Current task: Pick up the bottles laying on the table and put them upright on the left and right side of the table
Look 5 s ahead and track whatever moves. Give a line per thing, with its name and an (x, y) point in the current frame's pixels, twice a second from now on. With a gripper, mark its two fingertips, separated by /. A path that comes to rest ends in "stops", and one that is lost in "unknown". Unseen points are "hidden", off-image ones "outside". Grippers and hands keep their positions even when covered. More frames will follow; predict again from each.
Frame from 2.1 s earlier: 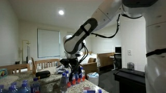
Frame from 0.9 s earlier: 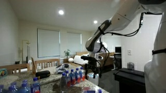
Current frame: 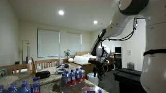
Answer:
Fiji water bottle with blue cap: (91, 91) (91, 91) (91, 91) (91, 91) (90, 87) (94, 83) (99, 77) (99, 77) (98, 76) (96, 76) (94, 79)
gripper: (101, 80)/(95, 77) (102, 92)/(96, 89) outside outside (94, 91)/(93, 88) (102, 85)/(100, 83) (106, 75)/(104, 74) (102, 71)/(101, 70) (104, 72)/(103, 71) (102, 71)/(101, 71) (99, 75)/(99, 74)

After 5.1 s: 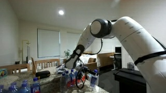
gripper: (99, 75)/(99, 74) (99, 78)/(98, 77) (98, 77)/(98, 76) (97, 77)/(97, 75) (97, 77)/(96, 75) (96, 76)/(96, 74) (95, 74)/(95, 73) (93, 72)/(92, 71) (93, 69)/(90, 67) (96, 67)/(91, 66) (97, 70)/(91, 68)

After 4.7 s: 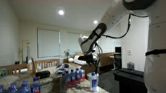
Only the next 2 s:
gripper: (97, 68)/(91, 67) (97, 71)/(90, 70) (96, 74)/(88, 73) (94, 76)/(85, 75) (93, 76)/(83, 76)

